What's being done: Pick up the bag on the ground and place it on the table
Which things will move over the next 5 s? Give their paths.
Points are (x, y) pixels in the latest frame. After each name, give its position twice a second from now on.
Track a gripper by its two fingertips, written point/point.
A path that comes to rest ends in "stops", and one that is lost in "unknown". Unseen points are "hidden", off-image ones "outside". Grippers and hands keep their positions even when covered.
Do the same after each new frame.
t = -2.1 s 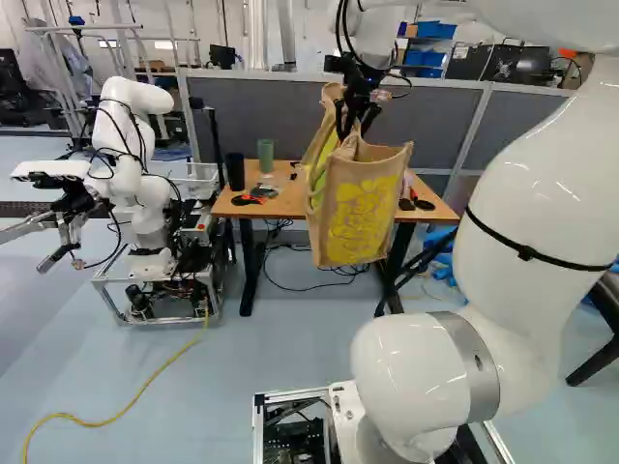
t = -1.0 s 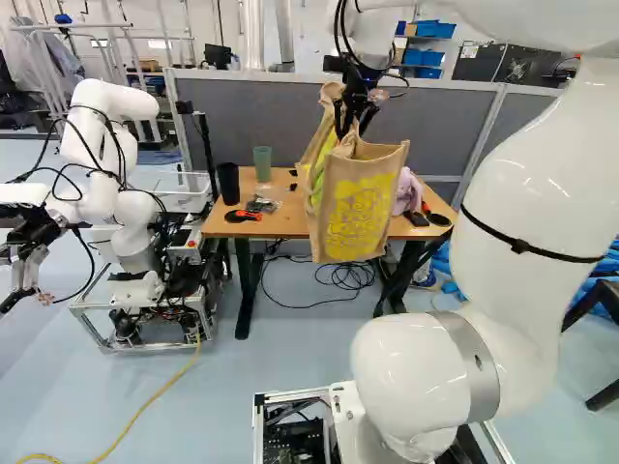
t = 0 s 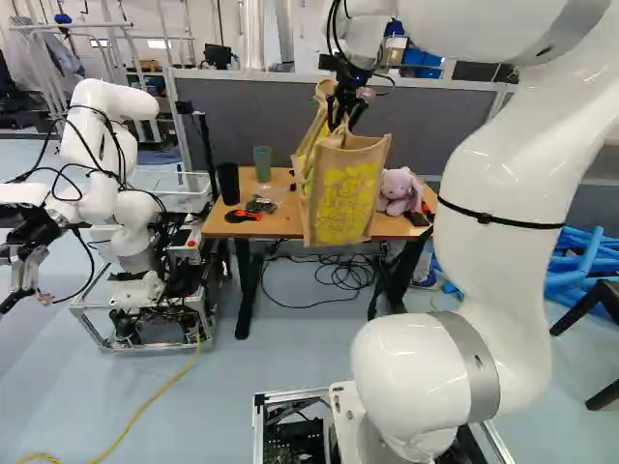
robot's right gripper: (332, 150)/(334, 150) (327, 146)/(328, 146) (334, 143)/(336, 143) (340, 140)/(341, 141) (343, 144)/(344, 144) (343, 153)/(344, 153) (340, 161)/(341, 161) (338, 164)/(339, 164) (334, 163)/(342, 165) (324, 157)/(355, 163) (324, 149)/(357, 155)

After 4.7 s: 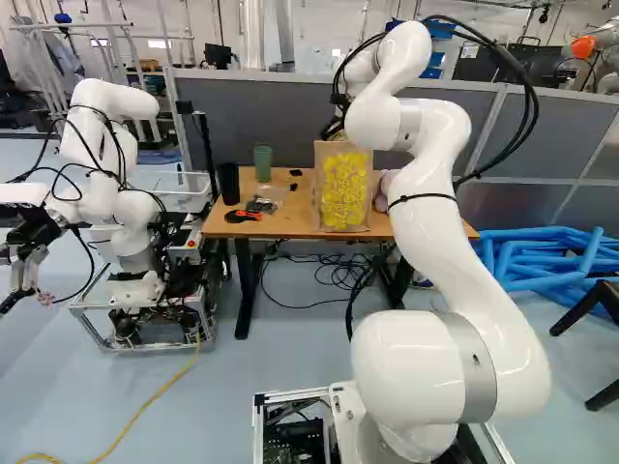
burlap tote bag with yellow print: (343, 185) (343, 185) (343, 185) (343, 185) (343, 185) (343, 185) (346, 179) (346, 172) (347, 165) stops
robot's right gripper: (324, 154)/(356, 161) (325, 146)/(357, 152) (326, 137)/(359, 144) (326, 129)/(361, 136) (327, 121)/(363, 128) (328, 115)/(364, 122) stops

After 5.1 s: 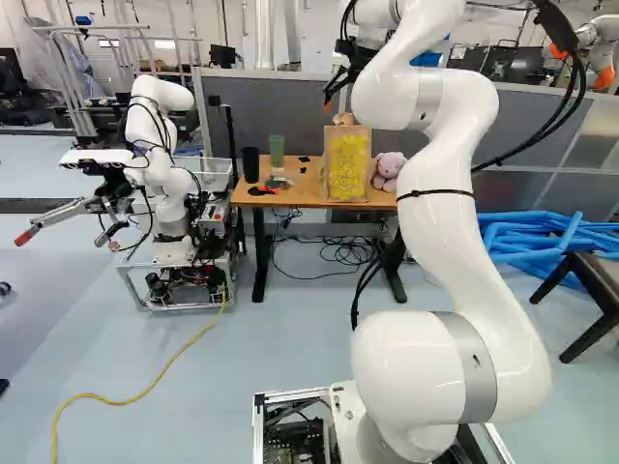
robot's right gripper: (327, 115)/(363, 122) (327, 117)/(362, 123) (325, 120)/(360, 126) (324, 125)/(358, 131) (322, 134)/(357, 138) (321, 145)/(356, 149) (320, 159)/(356, 161) (320, 174)/(357, 175) (319, 187)/(359, 188) (320, 199)/(360, 198) (320, 206)/(362, 204)

